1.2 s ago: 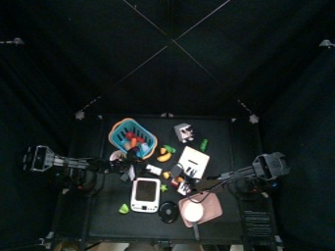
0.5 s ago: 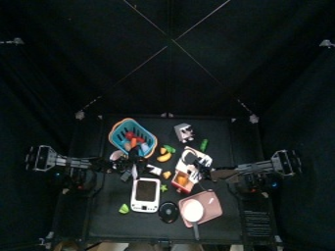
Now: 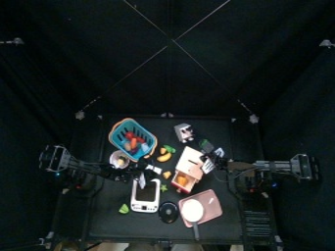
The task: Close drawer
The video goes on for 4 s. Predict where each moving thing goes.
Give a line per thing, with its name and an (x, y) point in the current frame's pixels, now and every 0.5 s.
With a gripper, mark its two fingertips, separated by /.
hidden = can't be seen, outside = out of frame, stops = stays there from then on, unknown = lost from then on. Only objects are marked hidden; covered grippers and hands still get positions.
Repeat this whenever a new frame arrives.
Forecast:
red-fronted wooden drawer: (185, 179) (185, 179) (185, 179) (185, 179) (185, 179) (185, 178) (186, 175) (188, 172) (190, 169)
robot's left gripper: (158, 175)/(159, 178) (166, 185)/(167, 187) (172, 190)/(173, 192) (175, 190)/(175, 192) (176, 187)/(176, 189) (177, 185)/(177, 187) (179, 183)/(179, 185) (181, 180)/(182, 182) (183, 174)/(184, 176)
robot's right gripper: (199, 159)/(201, 157) (201, 151)/(202, 150) stops

